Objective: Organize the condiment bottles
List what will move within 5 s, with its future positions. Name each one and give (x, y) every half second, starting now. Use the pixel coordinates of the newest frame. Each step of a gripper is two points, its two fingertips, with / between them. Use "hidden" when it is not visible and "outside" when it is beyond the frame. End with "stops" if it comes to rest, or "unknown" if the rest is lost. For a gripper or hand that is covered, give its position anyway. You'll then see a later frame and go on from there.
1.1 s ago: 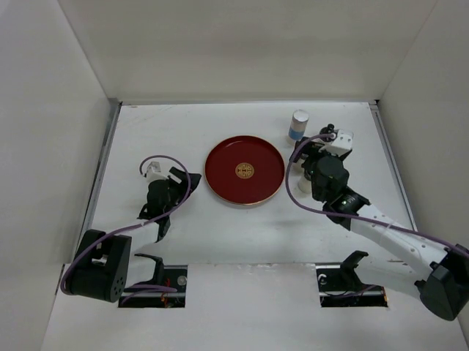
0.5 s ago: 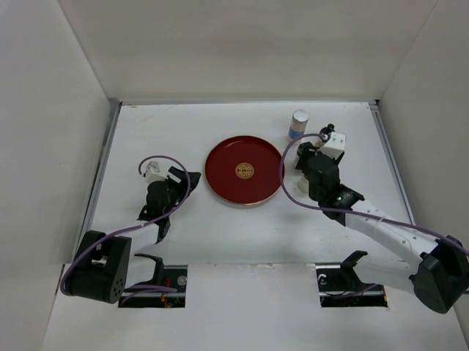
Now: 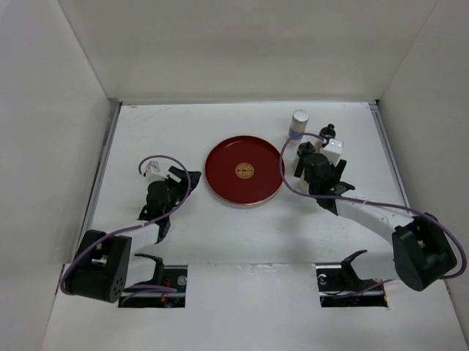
white bottle with black cap: (307, 178) (292, 170) (258, 158) (223, 151) stops
cream bottle with black cap: (303, 156) (303, 156) (303, 156) (303, 156) hidden (303, 156) (297, 154) (263, 144) (247, 146) stops
robot's right gripper: (304, 165)/(328, 172) (303, 167)/(321, 171) (233, 144)/(250, 143) (210, 144)/(232, 140) (286, 127)/(312, 132) (297, 146)/(320, 152) (297, 145)/(314, 149) (253, 135)/(270, 135) (239, 139)/(262, 138) (312, 120)/(335, 130) (319, 123)/(340, 132)

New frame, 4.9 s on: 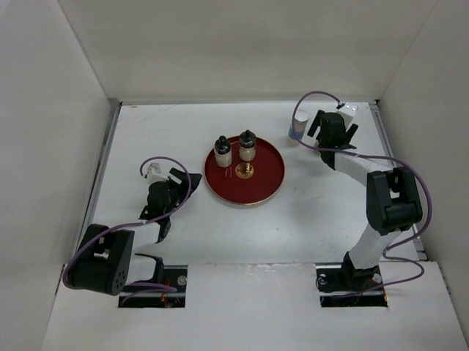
brown spice bottle with black cap: (325, 140) (324, 143) (300, 154) (247, 166) (232, 170) stops
blue-label shaker with silver lid: (298, 127) (298, 127) (298, 127) (298, 127) (298, 127) (298, 127) (298, 127) (300, 132) (272, 144) (265, 156) (267, 160)
robot's right gripper: (318, 127)/(340, 136) (320, 129)/(337, 136) (293, 140)/(309, 144) (227, 158)/(243, 154) (227, 162)/(250, 156) (294, 111)/(318, 116) (288, 111)/(311, 114) (296, 119)/(312, 122) (263, 121)/(281, 120) (257, 147)/(274, 145) (254, 155)/(278, 152)

